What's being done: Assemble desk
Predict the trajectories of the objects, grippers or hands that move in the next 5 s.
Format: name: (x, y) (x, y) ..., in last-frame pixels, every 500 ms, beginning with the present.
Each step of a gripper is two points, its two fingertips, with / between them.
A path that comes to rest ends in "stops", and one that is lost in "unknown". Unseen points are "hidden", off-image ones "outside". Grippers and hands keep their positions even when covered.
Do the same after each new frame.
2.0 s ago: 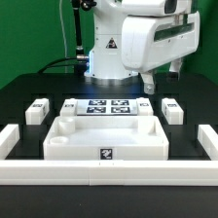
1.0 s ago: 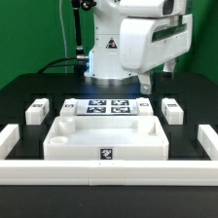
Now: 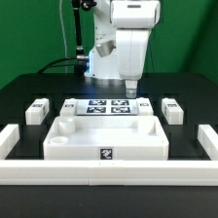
white square tabletop: (106, 138) (106, 138) (106, 138) (106, 138) (105, 137) (102, 137) (108, 139) (128, 145) (132, 146) (140, 146) (145, 146)
gripper: (129, 96)/(130, 86) (120, 102)/(121, 92) (112, 115)/(114, 103) (113, 124)/(114, 114) (114, 120)/(114, 118) (113, 120)/(114, 118) (114, 122)/(114, 121) (135, 130)/(135, 129) (135, 130)/(135, 129) (138, 130)/(137, 129) (153, 130)/(153, 129)

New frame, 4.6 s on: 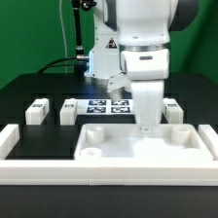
white square tabletop: (142, 146) (146, 146) (151, 146) stops
gripper: (144, 130)/(144, 129) (153, 130)/(153, 129) (154, 135)/(151, 125) (154, 139)/(150, 123) (154, 138)/(150, 122) (158, 112)/(168, 100) (157, 108)/(178, 99) (164, 99)/(196, 96) (168, 104)/(200, 100) (163, 100)/(194, 98) (161, 103)/(192, 101)

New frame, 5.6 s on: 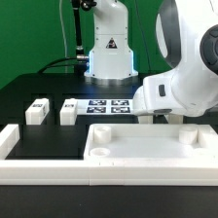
white table leg: (172, 111) (173, 111) (173, 101) (175, 84) (179, 80) (183, 76) (187, 75) (192, 79) (201, 87) (202, 102) (203, 104)
gripper: (162, 114)/(191, 112) (171, 114)/(183, 113) (170, 112)/(183, 111) (169, 70)/(184, 68) (176, 67)/(191, 65) (179, 53)/(196, 51) (187, 37)/(205, 35) (181, 41)/(200, 39) (191, 50)/(209, 48) (189, 69)/(208, 68) (195, 71)/(213, 69)

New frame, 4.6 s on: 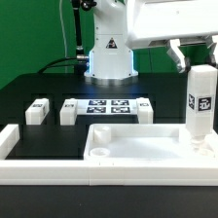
white table leg: (201, 106) (204, 104) (206, 102) (207, 110) (207, 118) (205, 122) (204, 121) (204, 121) (204, 121) (204, 121) (206, 121)
gripper: (190, 70)/(208, 69) (195, 70)/(214, 69) (197, 64)/(215, 63) (200, 77)/(216, 75) (198, 82)/(216, 81) (196, 88)/(213, 87) (186, 89)/outside (185, 89)/outside (192, 88)/outside (185, 93)/outside (191, 95)/outside

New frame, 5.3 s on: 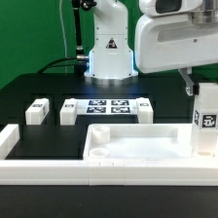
gripper: (198, 93)/(216, 91) (202, 93)/outside (206, 93)/outside (193, 95)/outside (189, 98)/outside (200, 105)/outside (198, 104)/outside (199, 103)/(215, 105) (190, 101)/outside (188, 102)/outside (188, 107)/outside

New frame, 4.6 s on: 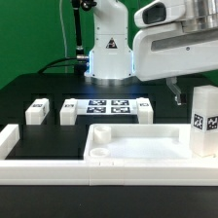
gripper: (188, 102)/outside (188, 107)/outside (196, 104)/(214, 101) (195, 103)/(215, 102) (204, 101)/(216, 106) (202, 101)/outside (187, 102)/outside (188, 106)/outside (198, 104)/outside (194, 102)/(214, 104) (197, 102)/(211, 106)

